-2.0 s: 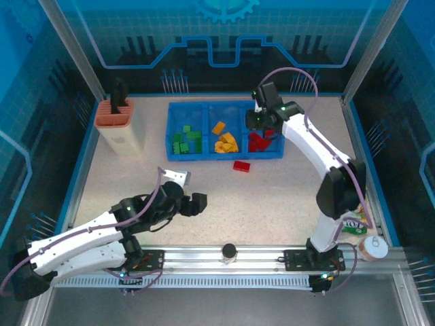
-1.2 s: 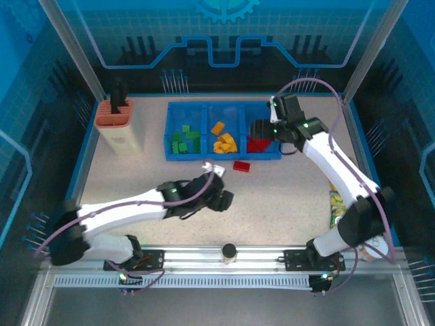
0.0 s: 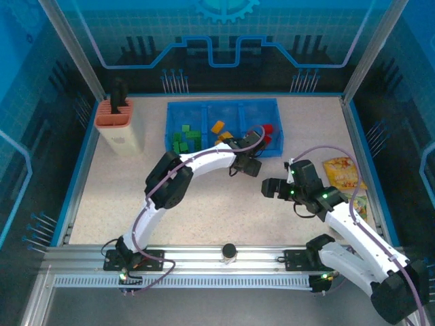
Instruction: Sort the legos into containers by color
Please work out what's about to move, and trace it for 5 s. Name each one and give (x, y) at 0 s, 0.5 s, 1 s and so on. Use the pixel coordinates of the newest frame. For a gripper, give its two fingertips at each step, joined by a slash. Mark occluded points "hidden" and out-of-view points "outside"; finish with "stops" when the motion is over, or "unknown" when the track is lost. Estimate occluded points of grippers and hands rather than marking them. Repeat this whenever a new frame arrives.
robot's left gripper: (236, 164)/(252, 170) (235, 167)/(248, 172) (248, 146)/(261, 151) (256, 135)/(269, 140) (260, 123)/(273, 128) (251, 122)/(269, 126) (245, 109)/(267, 117) (214, 121)/(238, 130) (184, 126)/(211, 135) (155, 147)/(183, 153) (139, 159)/(168, 162)
robot's right gripper: (265, 186)/(287, 188) (266, 188)/(288, 191) (268, 196)/(289, 200) (270, 202)/(290, 205) (271, 199)/(290, 202) (271, 200)/(291, 203) (271, 196)/(293, 198) (270, 177)/(294, 173) (281, 174)/(307, 168) (283, 178)/(309, 173) (292, 178)/(320, 173)

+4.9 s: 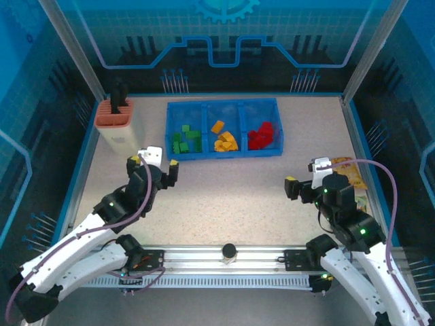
robot's left gripper: (142, 157)/(171, 161) (131, 166)/(160, 166) (123, 175)/(152, 172) (123, 182)/(151, 179) (122, 181)/(150, 178) (124, 180)/(151, 177) (124, 179)/(152, 175) (123, 178)/(150, 173) (121, 175)/(148, 170) (123, 173)/(149, 168) (123, 172)/(149, 167)
robot's right gripper: (290, 177)/(317, 172) (301, 182)/(330, 178) (296, 187)/(324, 182) (289, 186)/(316, 180) (290, 187)/(316, 183) (296, 186)/(322, 184) (296, 182)/(324, 182) (293, 175)/(320, 174) (293, 171)/(320, 170) (288, 169)/(315, 167) (285, 169)/(310, 166)

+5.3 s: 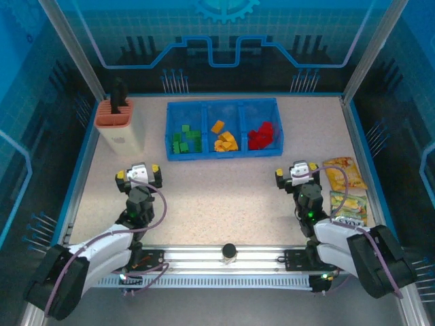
robot's left gripper: (124, 171)/(151, 166) (130, 167)/(156, 164) (130, 163)/(156, 160) (126, 163)/(152, 158) (123, 162)/(149, 157) (125, 162)/(149, 156) (139, 154)/(163, 154) (136, 149)/(159, 147) (138, 151)/(161, 150) stops
robot's right gripper: (282, 168)/(308, 164) (280, 165)/(305, 161) (283, 161)/(309, 158) (293, 160)/(318, 161) (283, 157)/(307, 155) (283, 157)/(307, 155) (283, 146)/(307, 144) (281, 151)/(304, 148) (277, 154)/(299, 149) stops

